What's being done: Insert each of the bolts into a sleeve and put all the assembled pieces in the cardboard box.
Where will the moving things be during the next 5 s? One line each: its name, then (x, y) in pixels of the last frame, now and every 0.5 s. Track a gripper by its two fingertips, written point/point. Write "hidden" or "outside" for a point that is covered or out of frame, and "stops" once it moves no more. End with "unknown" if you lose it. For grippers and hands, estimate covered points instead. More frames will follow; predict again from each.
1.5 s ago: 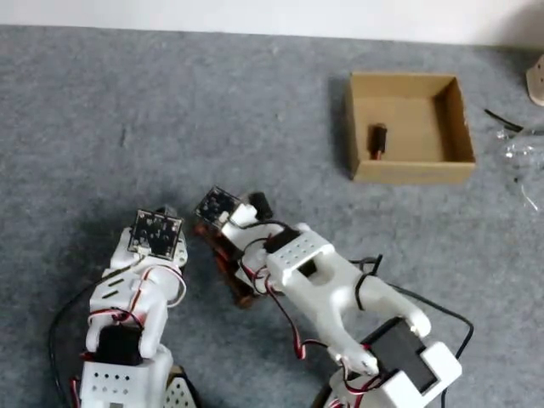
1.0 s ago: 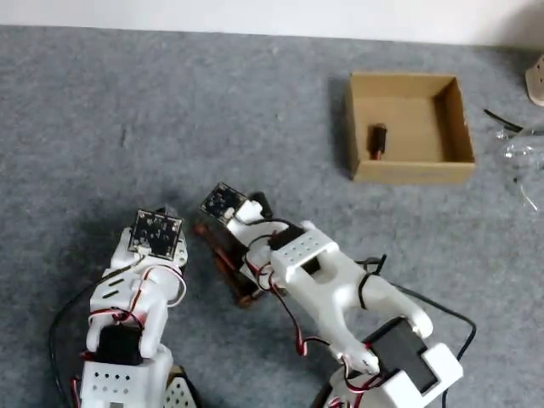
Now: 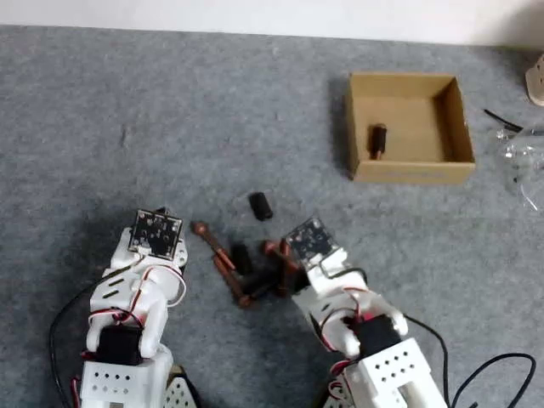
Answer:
copper bolt: (286, 263) (281, 266) (276, 269) stops
left gripper: (163, 208)/(168, 207) (163, 208)/(168, 207) (162, 208)/(167, 207) (162, 209)/(168, 209) (183, 217)/(194, 218) (190, 228)/(212, 228) (192, 234)/(217, 233) (191, 237)/(217, 231) (200, 245)/(226, 237) (206, 251)/(233, 243) (205, 250)/(230, 241)
right gripper: (300, 275)/(314, 266) (315, 279)/(329, 271) (330, 283)/(344, 275) stops

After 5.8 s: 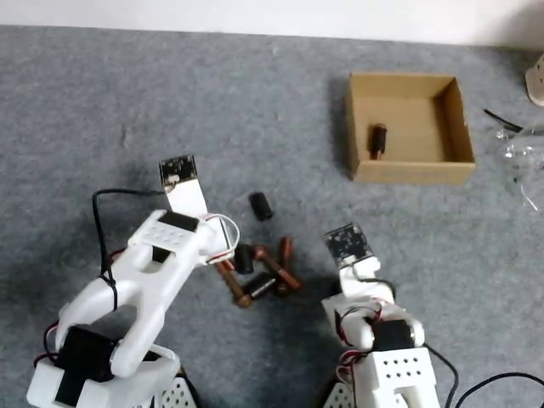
copper bolt: (215, 246) (215, 246) (215, 246) (215, 246) (214, 246) (207, 248) (199, 242) (195, 230) (196, 216) (201, 198) (212, 192)
black sleeve: hidden hidden hidden hidden hidden hidden hidden hidden (281, 244) (278, 239) (271, 232)
copper bolt: (232, 281) (232, 281) (232, 281) (232, 281) (226, 284) (217, 287) stops
left gripper: (204, 250)/(230, 241) (204, 250)/(230, 241) (204, 249)/(229, 240) (203, 249)/(229, 239) (205, 248)/(224, 241) (201, 247)/(212, 244) (192, 239)/(203, 236) (189, 227)/(202, 223) (190, 215)/(203, 209) (196, 197)/(210, 192) (206, 191)/(220, 186)
right gripper: (337, 283)/(352, 277) (344, 281)/(359, 276) (345, 280)/(360, 275) (345, 280)/(360, 275) (345, 280)/(360, 275) (346, 280)/(361, 275) (346, 280)/(361, 275) (320, 265)/(335, 259) (285, 251)/(300, 243) (270, 244)/(285, 234) (263, 238)/(279, 225)

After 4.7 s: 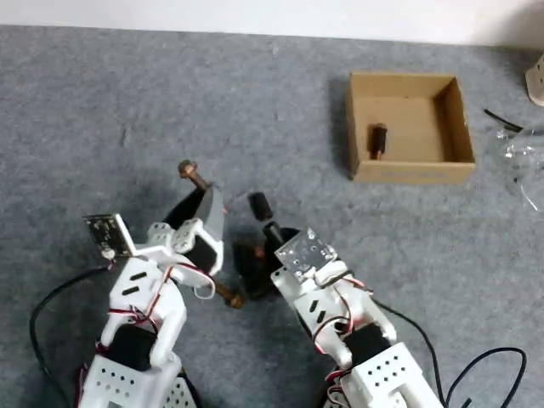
copper bolt: (205, 190) (217, 194) (222, 196) (223, 195) (227, 196) (234, 203) (245, 213) (257, 222) (270, 231) (275, 233) (279, 230)
black sleeve: (275, 235) (267, 229) (260, 227) (255, 230) (256, 233) (259, 231) (263, 228) (266, 229) (269, 230) (272, 229) (276, 227)
left gripper: (200, 189)/(213, 184) (211, 193)/(225, 188) (216, 194)/(229, 189) (215, 192)/(228, 187) (219, 193)/(234, 189) (226, 200)/(240, 196) (234, 210)/(251, 205) (239, 218)/(267, 214) (244, 226)/(284, 224) (227, 217)/(272, 212) (190, 206)/(234, 200)
right gripper: (268, 241)/(283, 229) (259, 236)/(277, 222) (252, 235)/(270, 219) (247, 239)/(265, 222) (248, 240)/(265, 223) (252, 238)/(269, 221) (256, 236)/(273, 219) (258, 236)/(275, 219) (261, 236)/(278, 219) (263, 235)/(280, 219) (266, 230)/(284, 215)

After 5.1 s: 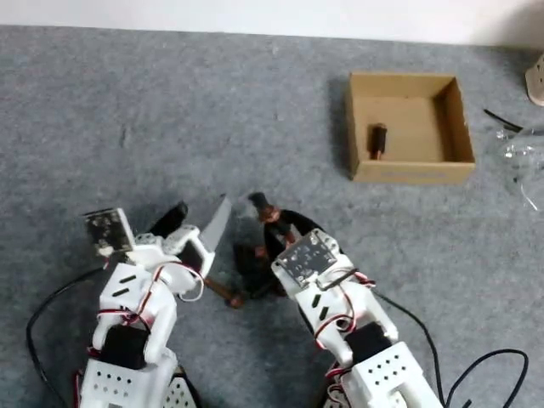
copper bolt: (280, 229) (318, 213) (335, 209) (343, 209) (369, 196) (378, 143) hidden hidden hidden hidden hidden
black sleeve: (277, 226) (316, 210) (334, 207) (343, 207) (369, 194) (378, 141) hidden hidden hidden hidden hidden
left gripper: (183, 204)/(226, 197) (184, 200)/(189, 200) (171, 199)/(176, 199) (170, 199)/(175, 199) stops
right gripper: (267, 229)/(285, 214) (305, 209)/(326, 201) (323, 204)/(343, 199) (332, 204)/(353, 200) (357, 191)/(379, 190) (372, 139)/(394, 138) (401, 131)/(421, 134) (411, 134)/(430, 138) (408, 143)/(427, 150) (400, 147)/(423, 153) (388, 141)/(416, 146)

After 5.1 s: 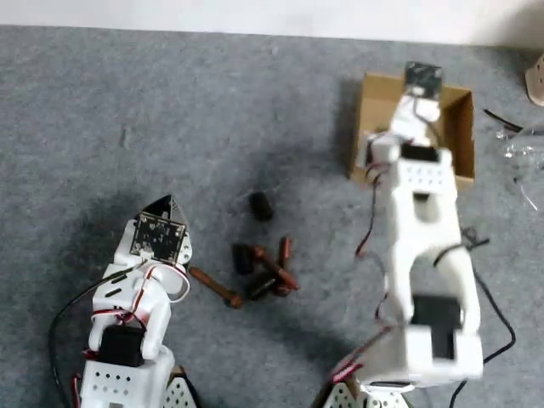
copper bolt: (277, 268) (277, 268) hidden hidden hidden hidden (278, 270) (300, 266) (334, 270) (348, 285) hidden
right gripper: (385, 140)/(415, 145) (302, 211)/(335, 201) (275, 239)/(303, 226) (249, 267)/(271, 251) (256, 269)/(273, 255) (262, 271)/(274, 260) (268, 271)/(278, 262) (288, 265)/(298, 256) (322, 270)/(332, 261) (337, 285)/(347, 275) (334, 283)/(347, 273)

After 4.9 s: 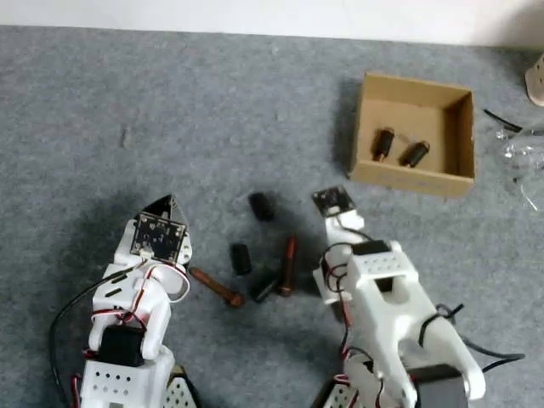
left gripper: (169, 196)/(174, 195) (169, 195)/(174, 194) (169, 195)/(174, 194) (168, 195)/(173, 194) (168, 195)/(173, 194) (169, 196)/(175, 196) (186, 191)/(194, 191) (212, 191)/(225, 191) (237, 198)/(257, 197) (248, 203)/(270, 200) (249, 207)/(272, 203)
right gripper: (334, 283)/(347, 273) (335, 282)/(347, 272) (336, 281)/(347, 272) (338, 277)/(349, 269) (343, 266)/(353, 258) stops

